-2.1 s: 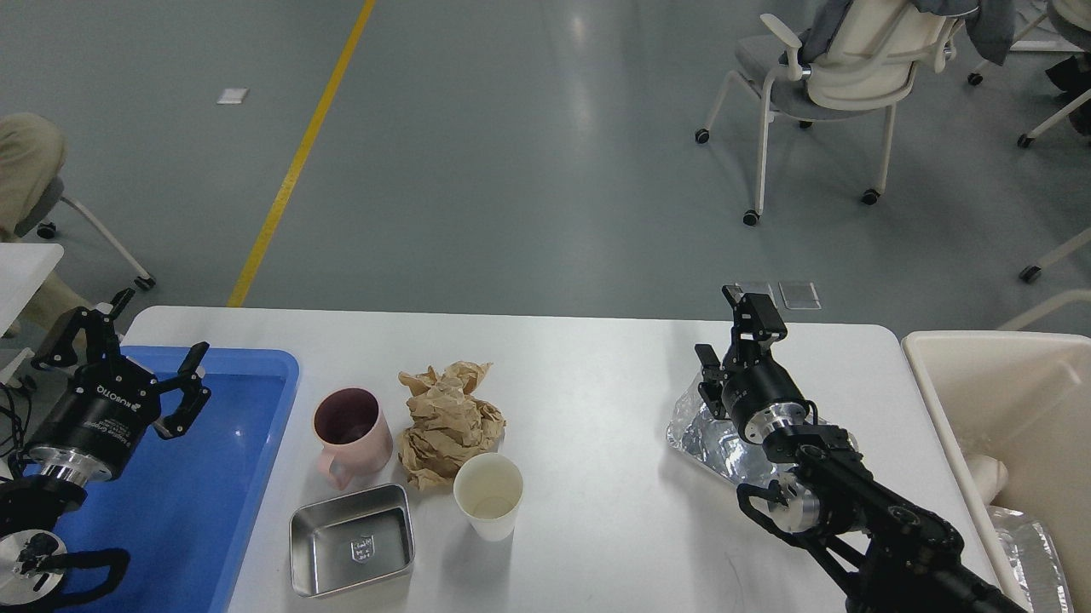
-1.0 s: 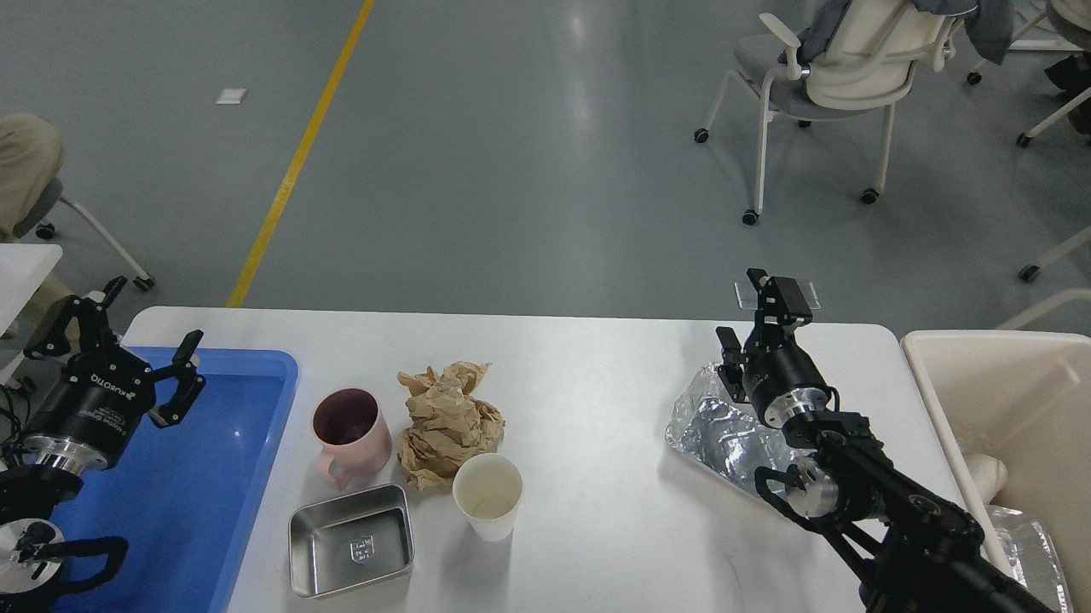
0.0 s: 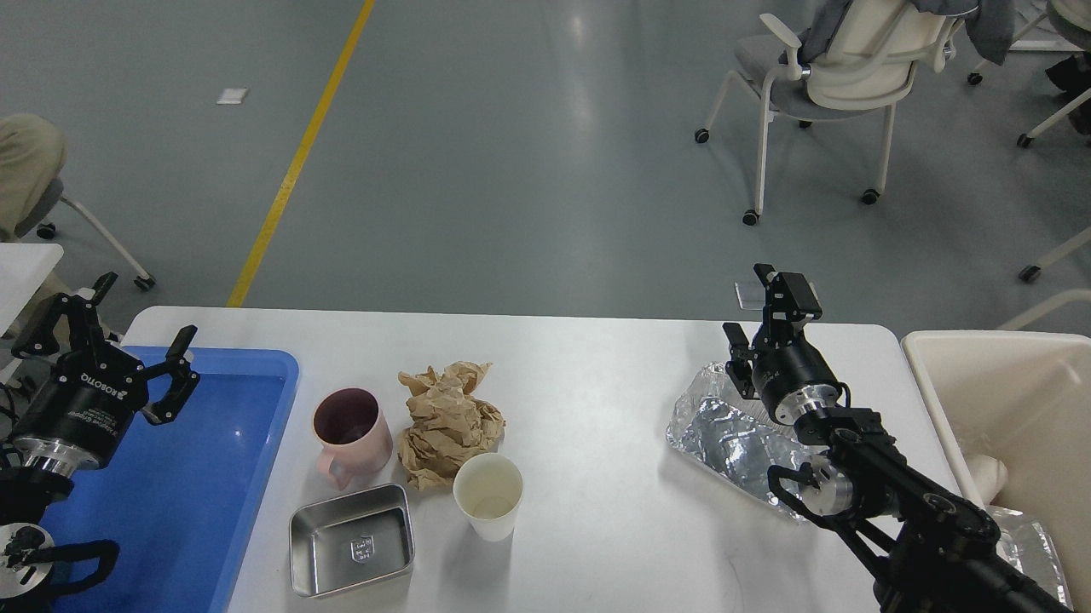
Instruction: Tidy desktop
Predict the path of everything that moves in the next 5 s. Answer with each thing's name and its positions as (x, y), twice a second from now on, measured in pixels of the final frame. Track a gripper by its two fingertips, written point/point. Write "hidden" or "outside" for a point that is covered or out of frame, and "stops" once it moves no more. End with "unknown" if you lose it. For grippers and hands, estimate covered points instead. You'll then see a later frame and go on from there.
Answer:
robot's left gripper: (120, 275)/(191, 323) (154, 296)/(207, 352) (21, 334)/(37, 406) outside (45, 338)/(0, 390) outside (11, 365)/outside (146, 392)/(81, 407) (285, 375)/(227, 365) (321, 401)/(266, 389) (337, 401)/(294, 393)
robot's right gripper: (758, 261)/(730, 314) (749, 264)/(721, 318) (733, 261)/(705, 314) (718, 251)/(689, 305) (714, 256)/(686, 310) (712, 261)/(684, 315) (707, 256)/(679, 311) (679, 250)/(649, 305) stops

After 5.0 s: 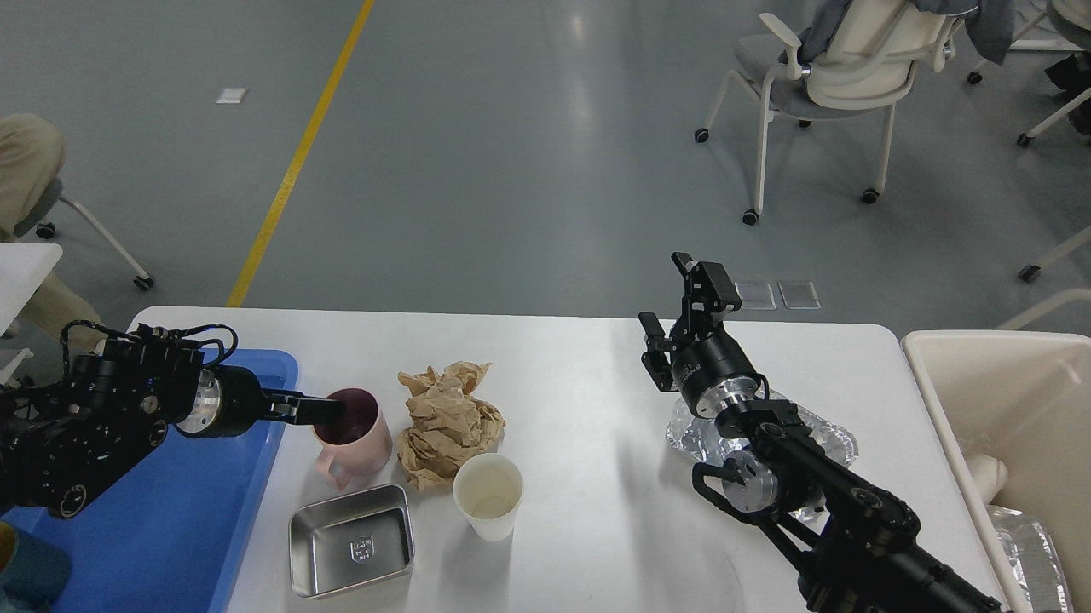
pink mug: (353, 436) (346, 439) (323, 421) (295, 393) (240, 369) (108, 387) (52, 484) (98, 529) (125, 533) (140, 536) (139, 538)
robot's left gripper: (338, 400)/(293, 391) (322, 420)/(306, 415) (322, 421)/(322, 421) (294, 411)/(294, 411) (228, 345)/(227, 345) (59, 349)/(57, 349) outside (70, 502)/(67, 501) (116, 522)/(90, 512) (131, 522)/(75, 505) (123, 524)/(63, 506)
robot's right gripper: (675, 249)/(645, 304) (675, 250)/(645, 305) (675, 250)/(644, 305) (675, 251)/(645, 305) (670, 250)/(640, 305) (665, 244)/(635, 299) (659, 232)/(629, 288) stops

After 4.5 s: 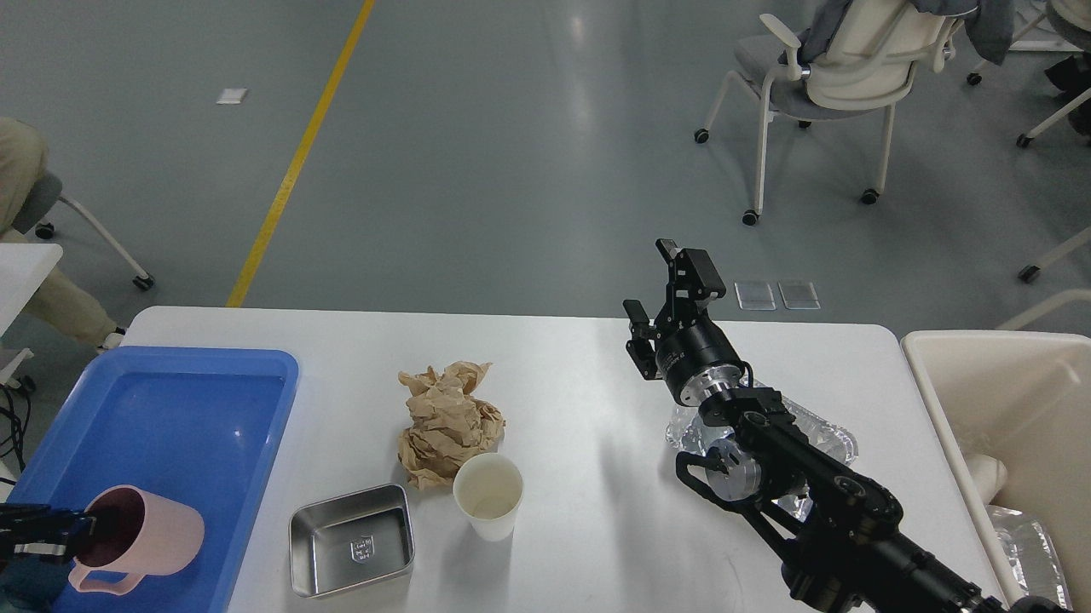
robot's left gripper: (130, 522)/(74, 504) (123, 524)/(63, 506) (116, 530)/(55, 513) (117, 528)/(56, 511) (71, 378)/(11, 400) (88, 325)/(49, 377) (123, 348)/(82, 409) (84, 350)/(43, 417) (143, 346)/(110, 407) (251, 410)/(193, 412) (305, 470)/(263, 427)
robot's right gripper: (659, 235)/(629, 291) (659, 236)/(629, 291) (657, 236)/(626, 292) (655, 235)/(625, 291) (650, 237)/(621, 293) (643, 238)/(615, 294) (643, 241)/(614, 297) (643, 241)/(615, 297) (635, 240)/(606, 296) stops

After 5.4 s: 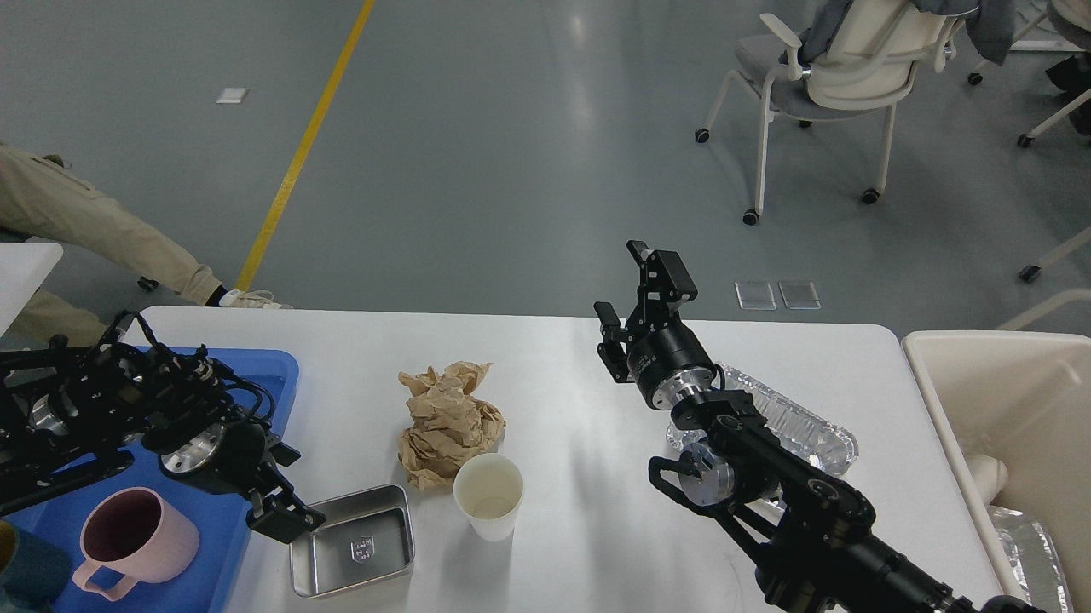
small stainless steel tray: (351, 540) (351, 540) (351, 540) (351, 540) (351, 540) (351, 540) (351, 540) (351, 540) (351, 540) (348, 540) (339, 516)
robot's left gripper: (319, 512)/(294, 455) (372, 528)/(356, 466) (384, 564)/(374, 498) (386, 599)/(377, 533) (388, 605)/(378, 541) (386, 611)/(376, 548) outside/(382, 562) outside/(389, 573) (381, 611)/(380, 579) (372, 586)/(372, 586) (357, 573)/(357, 573)

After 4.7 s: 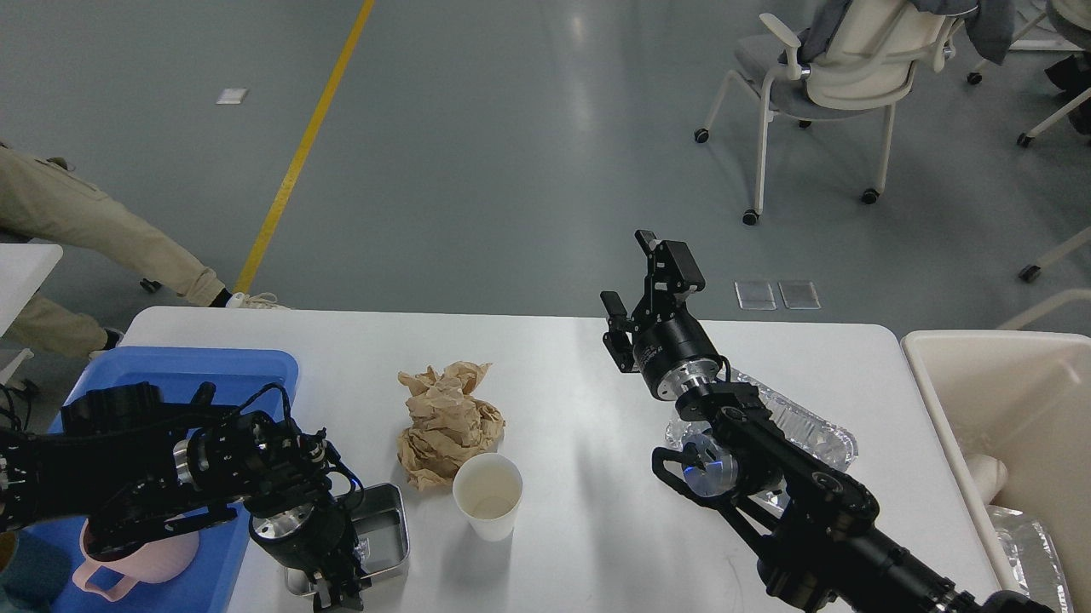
small stainless steel tray: (346, 538) (336, 505) (325, 472) (254, 389) (141, 341) (61, 320) (16, 330) (64, 368) (101, 387) (139, 406) (146, 414)
robot's left gripper: (371, 585)/(371, 585) (353, 558)/(353, 558) (347, 510)/(347, 510) (294, 416)/(294, 415) (192, 355)/(191, 355) (100, 322)/(99, 322) (92, 330)/(90, 330) (123, 375)/(122, 374) (160, 409)/(158, 408) (173, 426)/(164, 420) (195, 418)/(143, 391)

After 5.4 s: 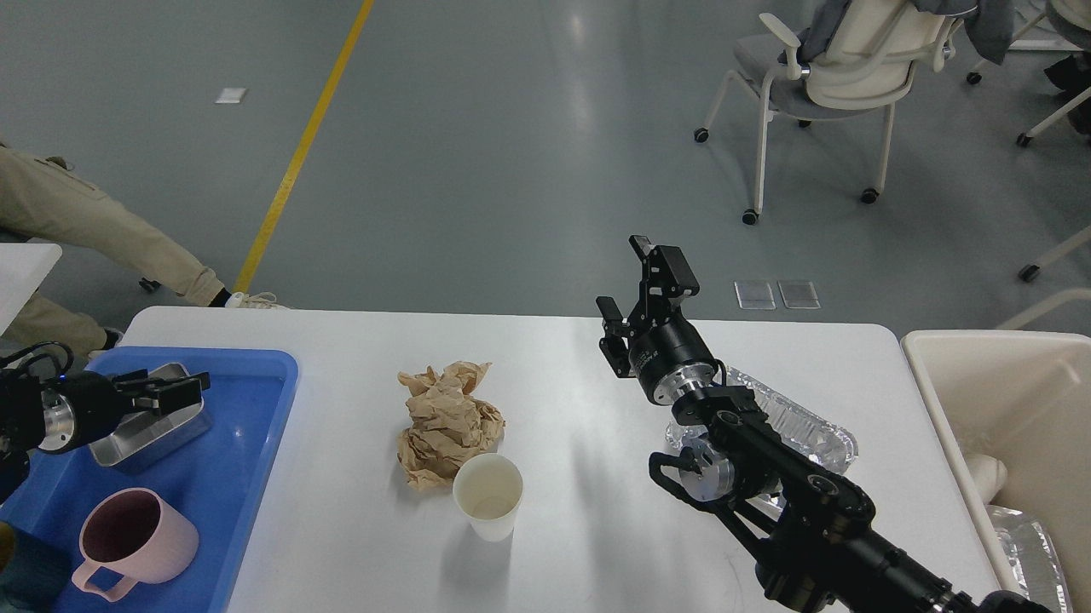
robot's left gripper: (205, 374)/(146, 370) (230, 287)/(190, 308) (227, 242)/(218, 283) (252, 245)/(272, 294) (216, 248)/(251, 295) (210, 252)/(253, 298) (217, 253)/(261, 299) (231, 253)/(275, 299) (229, 260)/(272, 306) (226, 268)/(269, 314) (222, 274)/(264, 320)
robot's right gripper: (632, 233)/(602, 289) (633, 238)/(604, 294) (642, 245)/(615, 300) (645, 252)/(618, 306) (666, 243)/(638, 297) (740, 216)/(708, 270) (818, 225)/(802, 282) (915, 242)/(921, 300) (947, 336)/(980, 395) (928, 333)/(960, 391) (865, 410)/(910, 453)

